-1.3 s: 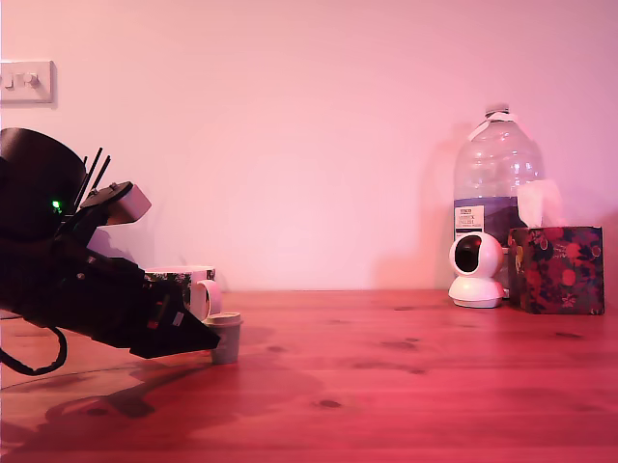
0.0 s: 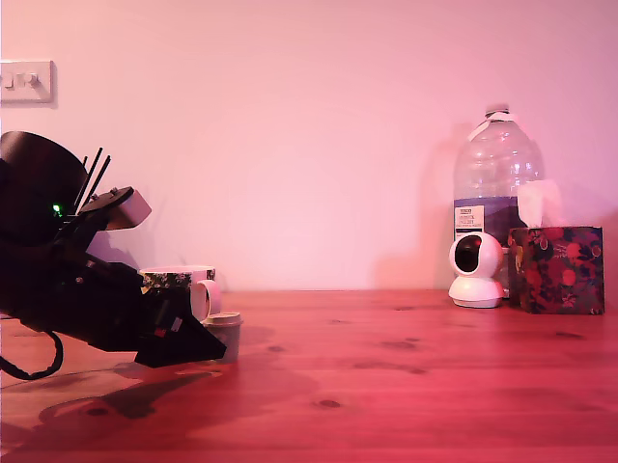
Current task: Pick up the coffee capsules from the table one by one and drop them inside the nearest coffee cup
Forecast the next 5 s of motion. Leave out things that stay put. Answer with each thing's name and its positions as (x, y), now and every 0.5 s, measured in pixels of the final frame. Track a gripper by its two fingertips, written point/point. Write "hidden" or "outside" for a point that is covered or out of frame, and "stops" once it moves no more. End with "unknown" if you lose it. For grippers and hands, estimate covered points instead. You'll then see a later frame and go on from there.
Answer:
small white coffee capsule: (224, 338) (224, 339) hidden (228, 339) (222, 333) (199, 274) (157, 241) (145, 217) (163, 219) (173, 236) (169, 240)
gripper: (195, 348)/(225, 352) (206, 329)/(235, 333) (236, 344)/(265, 347) (236, 347)/(262, 350) (238, 350)/(252, 351) (219, 284)/(233, 282) (148, 259)/(164, 257) (145, 220)/(161, 217) (169, 254)/(185, 252) (176, 254)/(192, 251) (171, 258)/(187, 255)

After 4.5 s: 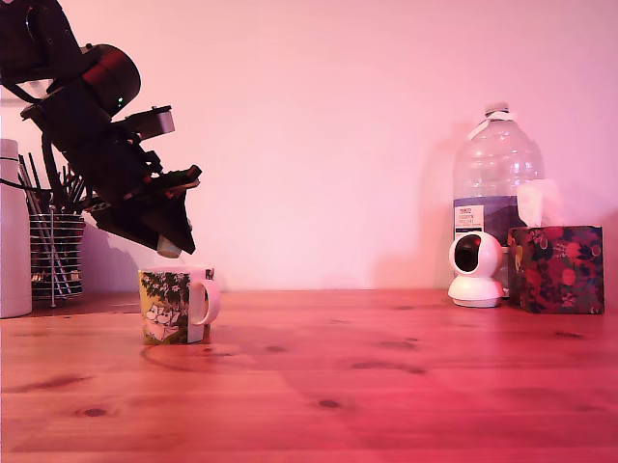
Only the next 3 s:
gripper: (176, 254)/(192, 251) (169, 258)/(187, 255) (153, 260)/(198, 254) (151, 190)/(170, 186) (79, 166)/(80, 166) outside outside

